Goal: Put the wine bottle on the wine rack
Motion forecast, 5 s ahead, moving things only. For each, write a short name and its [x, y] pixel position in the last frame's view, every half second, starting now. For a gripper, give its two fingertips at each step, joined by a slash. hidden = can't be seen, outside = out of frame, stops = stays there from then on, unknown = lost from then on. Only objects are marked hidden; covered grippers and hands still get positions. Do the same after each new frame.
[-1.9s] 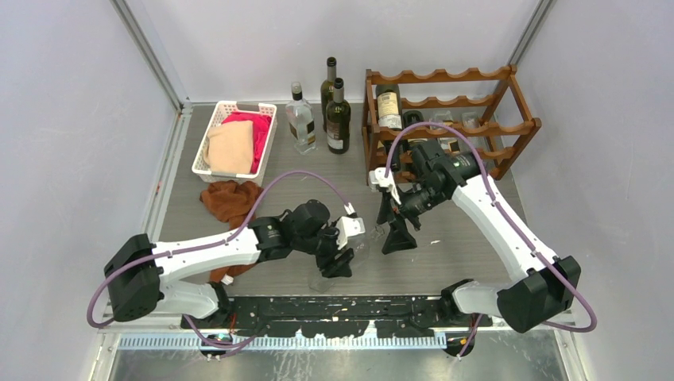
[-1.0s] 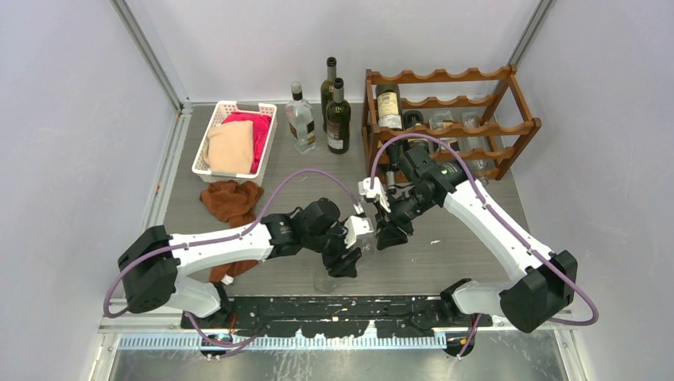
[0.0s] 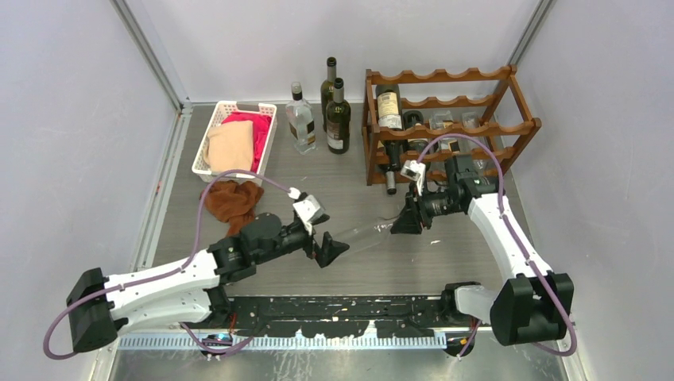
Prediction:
clear empty glass bottle: [364, 236] [357, 219] [357, 216] [357, 214] [357, 214] [359, 212] [367, 206] [373, 200] [367, 206] [361, 212] [356, 215]
robot's left gripper: [330, 218]/[349, 244] [315, 225]/[332, 222] [318, 221]/[332, 202] [323, 238]/[332, 210] [326, 236]/[335, 208] [331, 228]/[339, 199] [344, 221]/[350, 192] [346, 188]/[345, 167] [349, 182]/[349, 165] [347, 184]/[348, 170] [342, 194]/[344, 182]
robot's right gripper: [391, 230]/[393, 223] [393, 216]/[396, 213] [393, 213]/[396, 210] [393, 212]/[397, 209] [393, 212]/[396, 208] [394, 212]/[397, 208] [392, 215]/[395, 209] [400, 218]/[402, 207] [401, 222]/[404, 209] [393, 249]/[400, 221] [388, 247]/[398, 217]

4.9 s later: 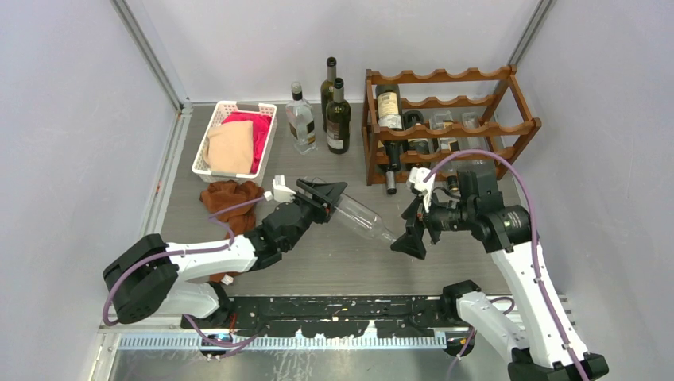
clear empty glass bottle: [357, 216] [354, 212] [351, 209] [348, 205] [351, 203] [357, 202] [375, 207] [393, 212] [412, 219] [435, 202] [451, 183]
robot's left gripper: [341, 194]/[344, 182] [343, 193]/[345, 182] [343, 191]/[345, 180] [343, 190]/[344, 179] [344, 190]/[345, 179] [344, 193]/[344, 177] [314, 211]/[320, 199] [291, 195]/[316, 201] [279, 190]/[309, 204] [277, 204]/[304, 222] [270, 199]/[298, 219]
robot's right gripper: [391, 246]/[401, 217] [367, 241]/[380, 213] [362, 232]/[377, 208] [361, 231]/[374, 209] [362, 229]/[373, 212] [369, 226]/[381, 211] [382, 235]/[395, 219] [403, 235]/[416, 218] [428, 242]/[442, 225] [452, 225]/[470, 214] [457, 206]/[476, 199]

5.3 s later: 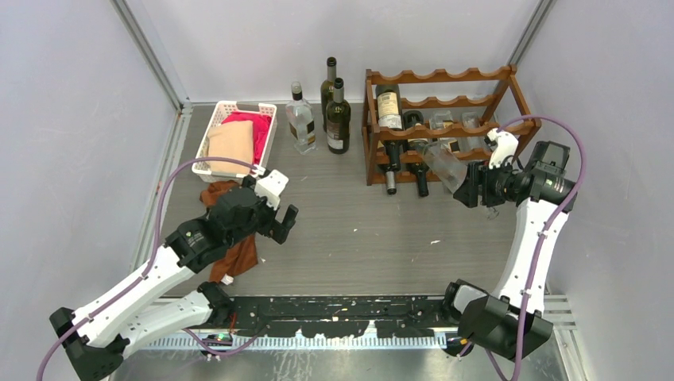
clear empty glass bottle: [452, 172] [446, 166] [438, 158] [429, 147] [428, 136] [427, 125] [424, 115] stops
robot's right gripper: [455, 195]/[475, 190] [444, 187]/[462, 184] [436, 175]/[455, 173] [425, 169]/[445, 166] [423, 157]/[442, 157] [417, 154]/[436, 154] [417, 145]/[436, 144] stops

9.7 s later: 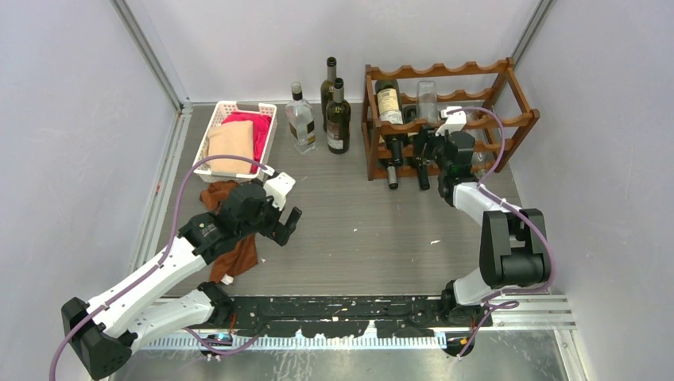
robot's right gripper: [415, 137]/[435, 136] [417, 134]/[438, 134] [422, 134]/[441, 134] [418, 134]/[437, 131] [418, 131]/[437, 129] [417, 130]/[438, 128] [419, 129]/[441, 127] [424, 134]/[449, 130] [443, 158]/[449, 157] [433, 165]/[435, 165] [431, 157]/[433, 156]

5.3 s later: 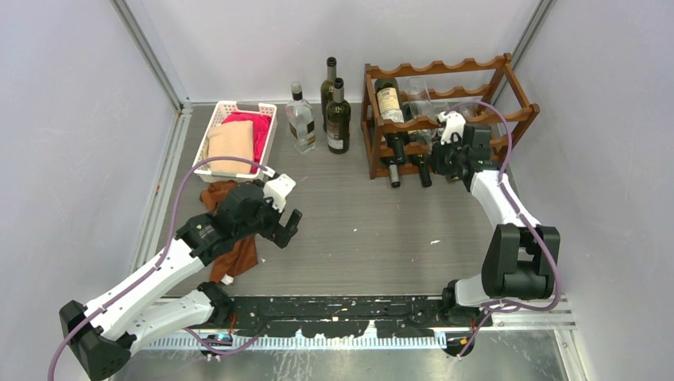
dark wine bottle with brown label: [338, 121] [338, 121] [338, 121] [338, 121] [338, 121] [343, 160] [349, 210] [363, 229] [367, 231] stops
robot's left gripper: [271, 208]/[297, 228] [287, 182]/[314, 195] [291, 139]/[314, 149] [324, 104]/[347, 117] [329, 84]/[350, 94] [338, 99]/[344, 102] [347, 167]/[351, 175] [374, 209]/[376, 217] [375, 198]/[384, 223] [343, 209]/[352, 241] [320, 235]/[332, 261]
robot's right gripper: [428, 163]/[433, 162] [412, 192]/[434, 178] [407, 205]/[425, 191] [407, 205]/[424, 192] [407, 205]/[424, 192] [406, 205]/[424, 192] [406, 206]/[423, 193] [407, 208]/[423, 194] [408, 212]/[424, 195] [413, 221]/[419, 189] [379, 223]/[376, 191]

